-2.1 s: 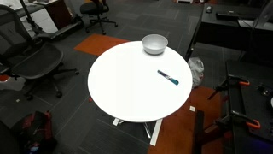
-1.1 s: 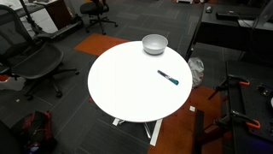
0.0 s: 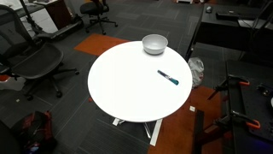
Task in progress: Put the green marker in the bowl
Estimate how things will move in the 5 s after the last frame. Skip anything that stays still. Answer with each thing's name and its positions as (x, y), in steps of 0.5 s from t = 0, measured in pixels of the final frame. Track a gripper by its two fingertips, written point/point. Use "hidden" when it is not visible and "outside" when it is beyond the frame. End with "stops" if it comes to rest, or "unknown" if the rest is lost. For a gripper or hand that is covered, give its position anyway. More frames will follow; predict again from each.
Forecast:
gripper: (261, 19)/(259, 36) (238, 37)/(233, 53) (220, 47)/(213, 61) (204, 58)/(195, 69) (191, 60)/(180, 70) (181, 63)/(170, 72) (179, 67)/(168, 76) (177, 70)/(166, 78) (176, 71)/(164, 78) (174, 71)/(163, 79) (171, 75)/(164, 80)

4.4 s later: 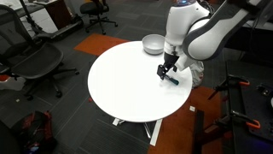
green marker: (168, 77) (167, 77) (167, 76) (166, 75) (171, 61) (175, 48) (175, 40) (170, 38) (165, 36) (160, 34) (154, 46)
gripper: (174, 71)/(163, 78) (171, 74)/(163, 80) (167, 77)/(165, 78) (166, 74)/(164, 75) (169, 61)/(167, 62) (175, 47)/(173, 48) (174, 39)/(172, 40) (170, 37)/(168, 38) (166, 35)/(164, 36) (161, 33)/(158, 34) (159, 33)/(153, 35)

